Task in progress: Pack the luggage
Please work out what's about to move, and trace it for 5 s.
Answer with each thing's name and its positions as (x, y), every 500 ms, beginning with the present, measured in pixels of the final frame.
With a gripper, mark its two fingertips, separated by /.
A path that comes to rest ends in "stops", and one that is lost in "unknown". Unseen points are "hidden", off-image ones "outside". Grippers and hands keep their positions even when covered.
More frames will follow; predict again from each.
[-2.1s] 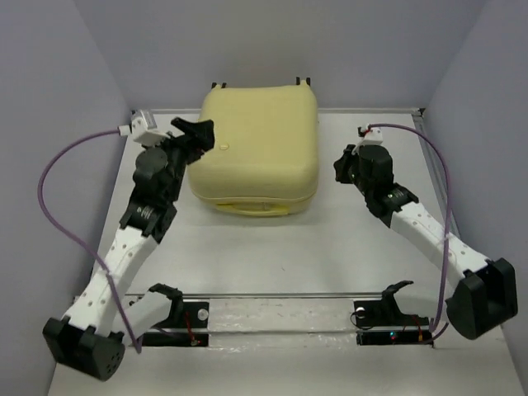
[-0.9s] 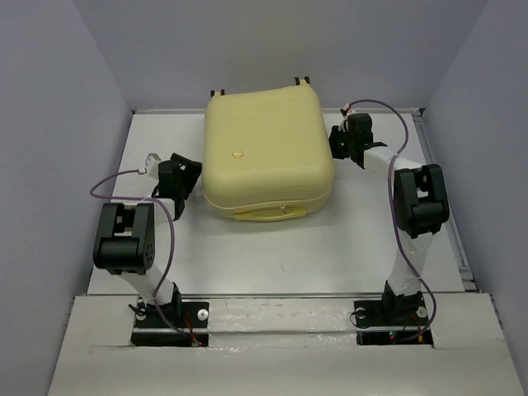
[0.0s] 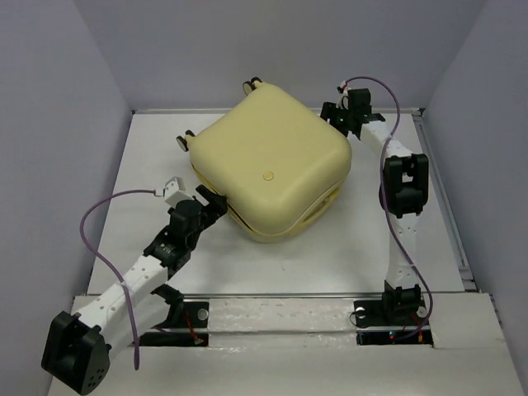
robot's left gripper: (205, 209)/(224, 196) (183, 153)/(202, 138) (187, 149)/(197, 130) (195, 134)/(198, 121) (187, 104)/(189, 92) (182, 124)/(185, 111) (181, 139)/(185, 127) (171, 144)/(181, 124) (176, 182)/(184, 175) (239, 231)/(245, 229) (247, 235)/(253, 232)
robot's right gripper: (312, 130)/(325, 132) (348, 92)/(348, 92) (311, 169)/(324, 162) (304, 181)/(317, 170) (307, 185)/(322, 174) (316, 195)/(332, 188) (330, 206)/(337, 206) (322, 206)/(332, 203) (322, 199)/(330, 197) (319, 198)/(325, 194) (318, 194)/(319, 194)

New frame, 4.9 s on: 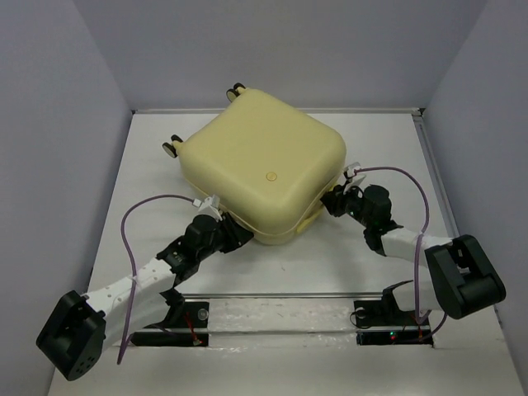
yellow hard-shell suitcase: (261, 164) (263, 161) (288, 157) (309, 163) (308, 172) (308, 173) (309, 173) (304, 172) (304, 156) (317, 162) (317, 162)
robot's left gripper: (246, 235)/(252, 233) (254, 234)/(260, 232) (261, 229)/(268, 228) (230, 199)/(248, 191) (221, 123)/(238, 109) (235, 126)/(249, 110) (248, 120)/(257, 103) (212, 135)/(218, 118) (185, 167)/(185, 167) (228, 160)/(243, 148) (227, 132)/(242, 117)
robot's right gripper: (318, 195)/(321, 194) (307, 210)/(307, 210) (282, 246)/(282, 246) (274, 247)/(274, 247) (279, 259)/(279, 259) (280, 262)/(280, 262) (278, 262)/(278, 262) (284, 256)/(284, 256) (299, 225)/(299, 225) (332, 234)/(332, 234) (331, 235)/(331, 235)

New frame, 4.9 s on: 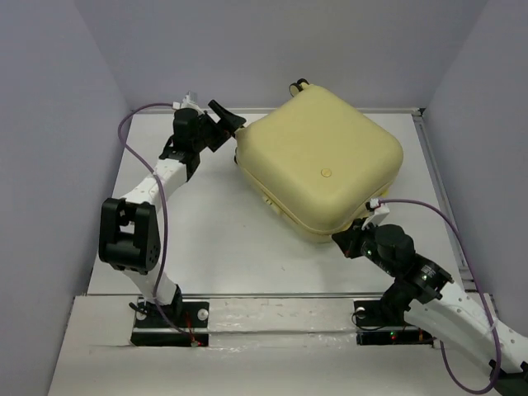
yellow hard-shell suitcase: (317, 162) (317, 162) (317, 162) (307, 166) (275, 163) (256, 168) (252, 159) (264, 152) stops
robot's left gripper: (229, 134)/(243, 119) (230, 133)/(244, 117) (236, 125)/(245, 111) (229, 122)/(235, 111) (190, 144)/(193, 133) (163, 160)/(167, 148) (159, 173)/(161, 161) (188, 177)/(191, 167) (185, 168)/(187, 158) (180, 166)/(182, 155) (182, 171)/(184, 160)
robot's right gripper: (331, 235)/(331, 235) (329, 236)/(329, 236) (328, 236)/(328, 236) (308, 241)/(308, 241) (302, 243)/(302, 243) (302, 228)/(302, 228) (300, 226)/(300, 226) (247, 269)/(247, 269) (329, 196)/(334, 195) (329, 197)/(338, 194) (330, 185)/(336, 179)

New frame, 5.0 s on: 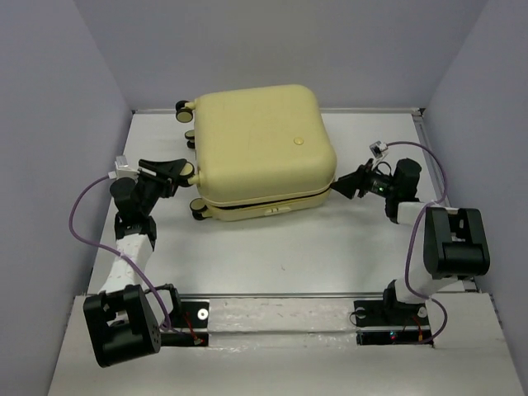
yellow hard-shell suitcase: (260, 153) (260, 153) (252, 153) (242, 148) (260, 147) (276, 146) (267, 147) (256, 151) stops
robot's left gripper: (182, 171)/(184, 160) (183, 173)/(185, 161) (171, 164)/(173, 154) (160, 165)/(160, 154) (189, 167)/(190, 157) (207, 172)/(208, 163) (181, 158)/(180, 148) (166, 160)/(165, 148) (169, 161)/(169, 150) (171, 165)/(170, 154) (171, 165)/(171, 153)
robot's right gripper: (330, 184)/(337, 179) (333, 183)/(333, 183) (315, 194)/(316, 194) (302, 197)/(303, 197) (226, 234)/(226, 234) (272, 226)/(272, 226) (323, 201)/(327, 201) (319, 199)/(328, 195) (314, 208)/(320, 204) (312, 204)/(318, 200) (313, 202)/(313, 202)

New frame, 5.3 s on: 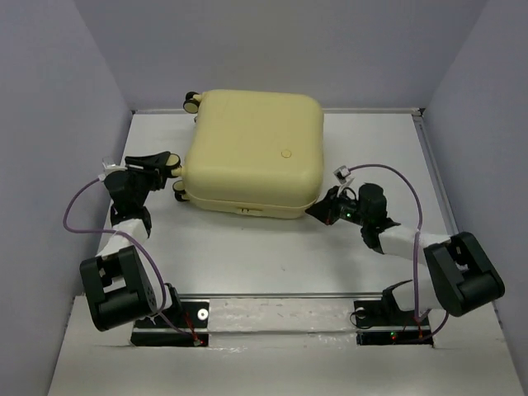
robot's left gripper: (169, 164)/(169, 152) (156, 158)/(156, 146) (161, 164)/(174, 145) (245, 197)/(266, 195) (222, 199)/(243, 192) (226, 210)/(247, 206) (241, 213)/(263, 211) (236, 217)/(254, 207) (226, 208)/(240, 194) (235, 199)/(241, 192) (223, 211)/(229, 206)
robot's right gripper: (304, 209)/(304, 209) (292, 215)/(292, 215) (290, 227)/(290, 227) (290, 227)/(290, 227) (317, 210)/(317, 210) (315, 212)/(315, 212) (311, 213)/(311, 213) (307, 217)/(307, 217) stops

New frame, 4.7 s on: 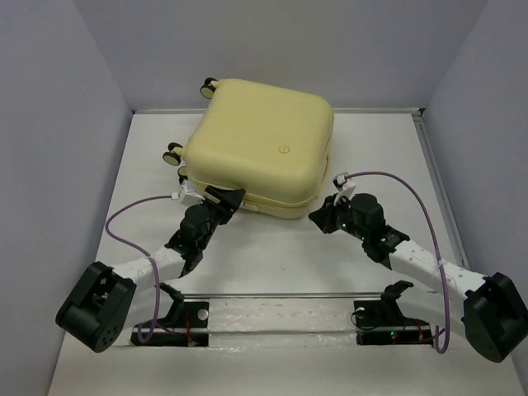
robot's left gripper: (231, 201)/(241, 190) (224, 219)/(236, 209) (233, 212)/(248, 205) (228, 216)/(245, 209) (230, 215)/(246, 209) (223, 207)/(241, 200) (225, 198)/(243, 191) (235, 197)/(252, 191) (238, 200)/(256, 194) (172, 161)/(188, 144) (181, 161)/(193, 142)
robot's right gripper: (307, 215)/(307, 215) (309, 215)/(309, 215) (273, 220)/(273, 220) (321, 213)/(331, 212) (297, 210)/(309, 205) (304, 205)/(304, 205) (294, 208)/(294, 208) (301, 212)/(301, 212) (284, 216)/(284, 216) (289, 223)/(289, 223) (289, 224)/(289, 224)

